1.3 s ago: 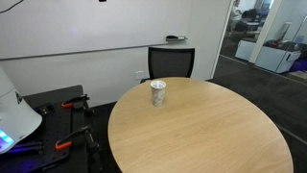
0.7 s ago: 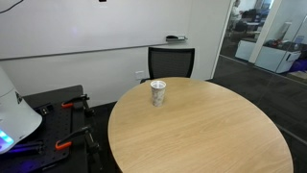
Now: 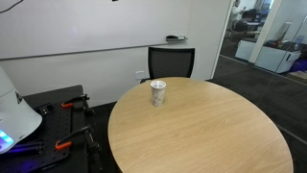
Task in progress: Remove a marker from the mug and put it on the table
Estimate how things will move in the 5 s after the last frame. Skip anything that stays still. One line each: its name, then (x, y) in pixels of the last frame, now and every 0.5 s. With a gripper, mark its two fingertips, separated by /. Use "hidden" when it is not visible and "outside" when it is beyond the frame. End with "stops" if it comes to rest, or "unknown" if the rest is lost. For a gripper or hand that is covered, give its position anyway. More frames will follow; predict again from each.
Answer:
gripper: outside/(117, 0) (145, 10)/(129, 14) (152, 23)/(132, 25) (157, 20)/(137, 24) (153, 32)/(133, 34) (149, 46)/(131, 48) (153, 54)/(136, 56) (153, 56)/(137, 57) (157, 63)/(140, 65) (159, 67)/(143, 69) (159, 67)/(144, 69)

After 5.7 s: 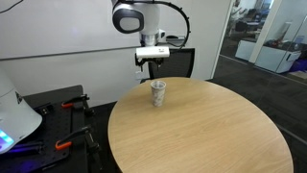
white marker with black cap: (158, 93) (158, 93) (158, 93) (158, 93) (158, 93) (159, 93) (159, 92) (158, 87) (158, 82) (156, 74) (155, 67)
gripper: (157, 70)/(143, 71) (155, 74)/(143, 75) (159, 75)/(148, 76) (161, 78)/(152, 79) (162, 82)/(154, 82) (162, 82)/(157, 82) (161, 82)/(159, 82) (161, 82)/(158, 82) (159, 76)/(156, 76) (157, 64)/(154, 64) (154, 54)/(151, 55)

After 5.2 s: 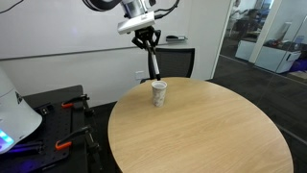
white marker with black cap: (155, 66) (154, 78) (153, 81) (157, 88) (163, 99) (166, 109) (166, 117) (164, 124) (163, 128) stops
gripper: (155, 53)/(152, 54) (156, 64)/(153, 64) (157, 66)/(153, 66) (161, 76)/(157, 76) (169, 86)/(166, 85) (172, 97)/(170, 96) (172, 106)/(170, 105) (172, 112)/(169, 111) (175, 115)/(167, 109) (185, 101)/(171, 93) (179, 80)/(165, 75)

